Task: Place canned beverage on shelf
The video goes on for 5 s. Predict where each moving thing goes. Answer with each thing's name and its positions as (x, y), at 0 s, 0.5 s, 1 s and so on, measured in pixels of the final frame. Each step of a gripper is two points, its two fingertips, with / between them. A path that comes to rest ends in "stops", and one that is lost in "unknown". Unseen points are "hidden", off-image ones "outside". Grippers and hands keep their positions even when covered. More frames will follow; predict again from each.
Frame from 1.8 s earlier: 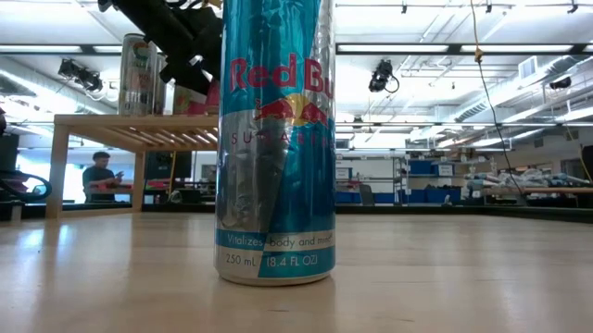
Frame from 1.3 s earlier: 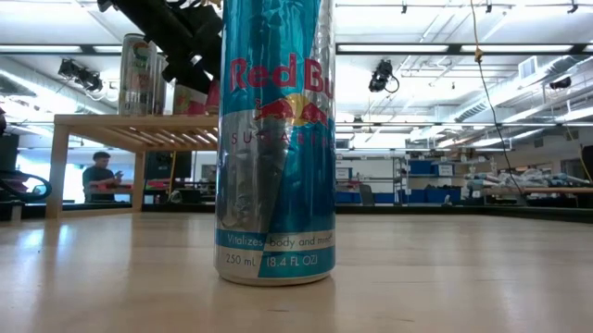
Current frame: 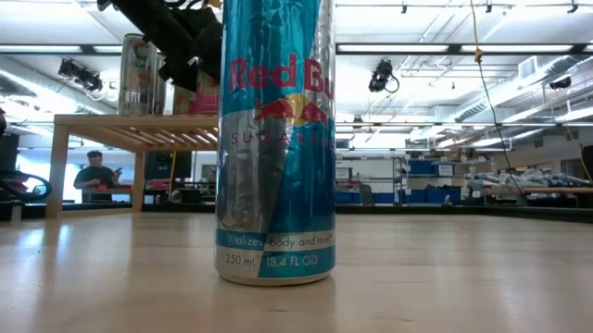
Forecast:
robot's left gripper: (216, 96)/(236, 87) (219, 87)/(240, 79) (221, 42)/(239, 27) (230, 19)/outside (230, 7)/outside outside outside outside outside outside outside
robot's right gripper: outside outside outside outside outside outside outside/(275, 7) (231, 34)/(248, 44) (218, 38)/(237, 49) (213, 37)/(231, 51) (210, 40)/(225, 56)

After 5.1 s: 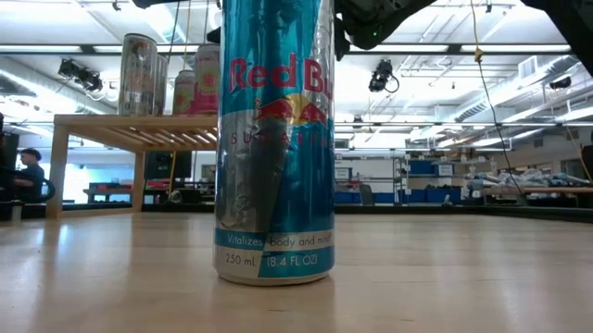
pink and white beverage can: (215, 80) (215, 80) (214, 80) (211, 79) (207, 81) (199, 101) (194, 99) stops
robot's left gripper: outside outside outside outside outside outside outside (187, 7)/outside (184, 11)/outside (183, 14)/outside (182, 15)/outside
robot's right gripper: (208, 37)/(224, 53) (209, 42)/(227, 60) (208, 45)/(225, 62) (206, 51)/(221, 66) (191, 45)/(208, 59) (187, 52)/(203, 63) (184, 45)/(199, 57) (182, 54)/(204, 65) (191, 86)/(213, 91) (197, 80)/(218, 87) (196, 70)/(215, 81)

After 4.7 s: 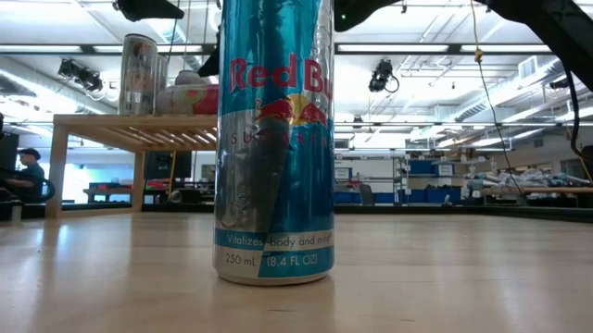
pink and white beverage can: (193, 99) (193, 99) (189, 97) stops
robot's left gripper: (182, 15)/outside (178, 23)/outside (177, 60)/(177, 42) (168, 89)/(170, 78) (175, 90)/(177, 76) (194, 112)/(197, 106) stops
robot's right gripper: (199, 72)/(219, 80) (193, 64)/(212, 77) (193, 64)/(211, 77) (194, 69)/(211, 80) (197, 76)/(208, 85) (201, 91)/(210, 94) (197, 83)/(205, 85) (194, 81)/(203, 81) (199, 67)/(204, 73) (194, 71)/(199, 78) (199, 93)/(203, 95)

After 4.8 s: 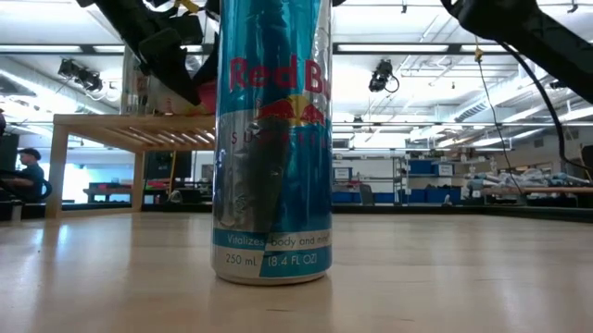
pink and white beverage can: (186, 94) (186, 94) (186, 94) (186, 94) (189, 91) (194, 70) (205, 49) (204, 6) hidden hidden hidden
robot's left gripper: (195, 110)/(198, 103) (195, 109)/(198, 104) (195, 110)/(198, 104) (195, 110)/(198, 104) (193, 95)/(196, 86) (189, 64)/(188, 45) (181, 30)/outside (170, 12)/outside (159, 7)/outside stops
robot's right gripper: (194, 81)/(198, 86) (198, 94)/(201, 94) (199, 95)/(202, 94) (200, 97)/(204, 93) (202, 95)/(209, 93) (206, 71)/(215, 73) (220, 45)/(235, 50) outside/(217, 12) outside outside outside

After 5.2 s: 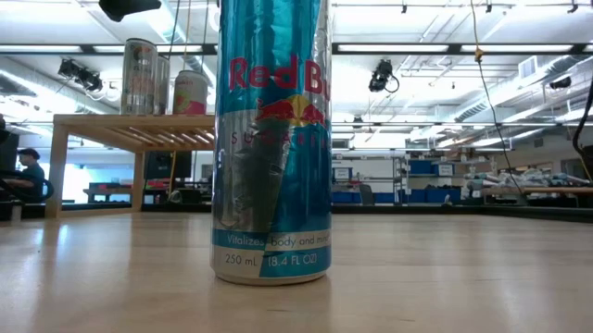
pink and white beverage can: hidden (372, 17) (355, 31) hidden hidden hidden hidden hidden hidden hidden hidden
robot's right gripper: outside (366, 13)/(378, 19) (351, 23)/(362, 38) (322, 14)/(331, 35) (291, 19)/(301, 41) (275, 41)/(286, 60) (265, 58)/(276, 76) (265, 73)/(277, 88) (264, 85)/(276, 97) (265, 89)/(278, 104) (262, 90)/(276, 106)

